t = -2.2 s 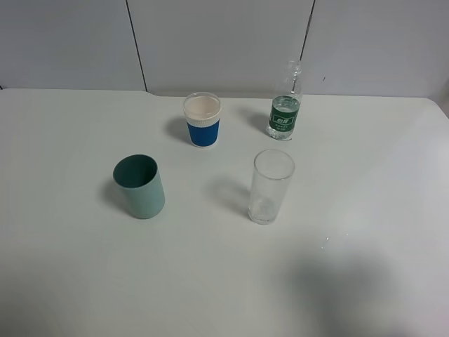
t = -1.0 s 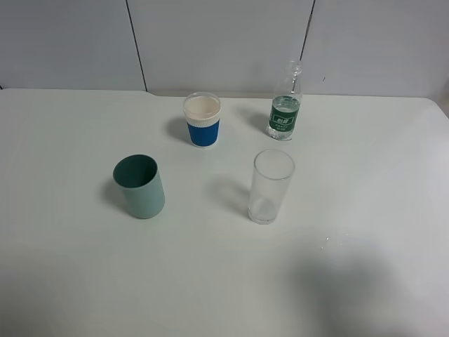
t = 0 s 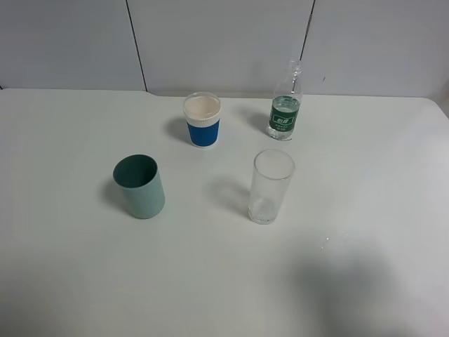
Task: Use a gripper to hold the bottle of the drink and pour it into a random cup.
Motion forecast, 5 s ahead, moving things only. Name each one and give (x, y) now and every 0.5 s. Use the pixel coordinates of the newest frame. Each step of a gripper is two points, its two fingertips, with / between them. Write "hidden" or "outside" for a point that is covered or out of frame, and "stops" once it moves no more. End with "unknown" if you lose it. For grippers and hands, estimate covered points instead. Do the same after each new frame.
black robot gripper: outside outside outside outside (432, 116)/(439, 97) (385, 134)/(398, 113) (358, 136)/(365, 123) (320, 134)/(329, 125) (309, 139)/(327, 130) (297, 132)/(316, 124) (275, 132)/(301, 106)

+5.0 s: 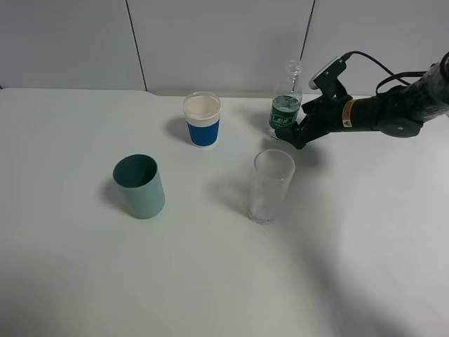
clear plastic bottle with green label: (286, 105) (286, 105) (284, 106) (283, 106) (286, 98) (293, 76) (276, 89) (263, 89) (253, 87) stops
black robot gripper: (275, 132)/(301, 106) (266, 122)/(292, 96) (264, 113)/(284, 92) (267, 110)/(283, 94) (270, 102)/(286, 86) (275, 82)/(293, 64) (263, 100)/(275, 75) (251, 106)/(260, 72) (241, 106)/(247, 69) (242, 108)/(240, 70) (247, 111)/(237, 74)

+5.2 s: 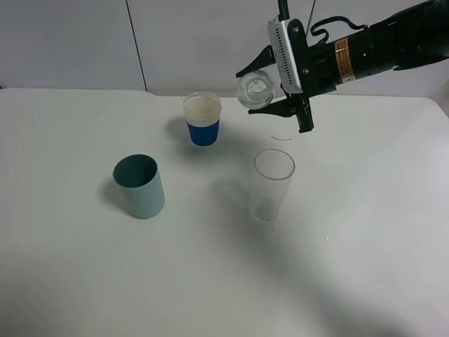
clear plastic bottle with green label: (255, 89) (255, 90) (255, 91) (255, 92) (265, 105) (263, 107) (260, 108) (258, 106) stops
black robot gripper: (248, 112)/(236, 75) (250, 112)/(235, 76) (251, 112)/(235, 77) (253, 109)/(234, 79) (265, 116)/(244, 94) (264, 115)/(242, 97) (261, 113)/(239, 99) (260, 109)/(237, 97) (258, 106)/(234, 98) stops

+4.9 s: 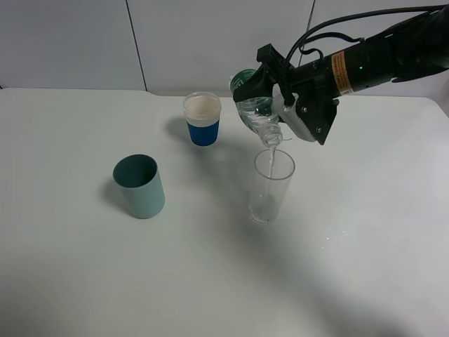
clear plastic bottle with green label: (255, 105) (254, 105) (253, 105) (254, 105) (254, 104) (252, 102) (251, 101) (249, 100) stops
black robot gripper: (257, 106)/(233, 98) (257, 105)/(232, 99) (256, 103)/(232, 99) (256, 103)/(232, 99) (256, 101)/(232, 99) (254, 99)/(231, 97) (253, 96)/(229, 96) (253, 94)/(228, 95) (252, 92)/(227, 94) stops

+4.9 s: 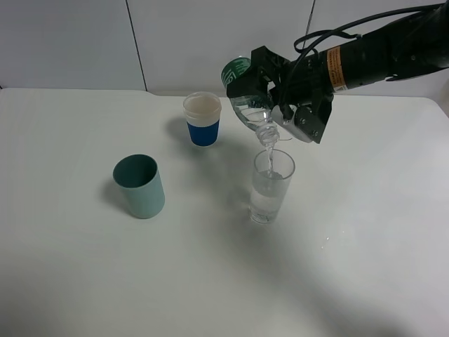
clear plastic bottle with green label: (248, 98) (247, 96) (246, 95) (244, 93) (244, 93) (241, 90) (239, 87) (237, 84) (244, 72) (261, 47) (285, 41)
black robot gripper: (251, 90)/(227, 93) (250, 88)/(226, 92) (250, 86)/(225, 91) (248, 83)/(222, 90) (247, 82)/(222, 89) (245, 78)/(219, 87) (243, 73)/(217, 84) (240, 79)/(214, 78) (240, 82)/(227, 59) (244, 68)/(254, 31) (267, 44)/(285, 22)

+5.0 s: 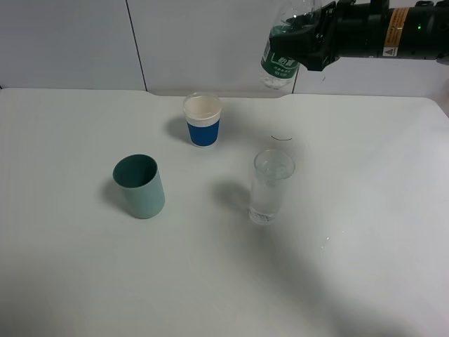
clear plastic bottle with green label: (287, 41) (298, 54) (291, 82) (287, 111) (285, 116) (282, 120) (282, 124) (282, 127) stops
black robot gripper: (269, 42)/(288, 21) (279, 55)/(298, 40) (273, 87)/(289, 73) (270, 115)/(284, 101) (269, 122)/(281, 105) (268, 129)/(278, 109) (266, 135)/(277, 110) (262, 140)/(276, 111) (260, 144)/(275, 111) (262, 111)/(282, 78) (267, 57)/(295, 25)

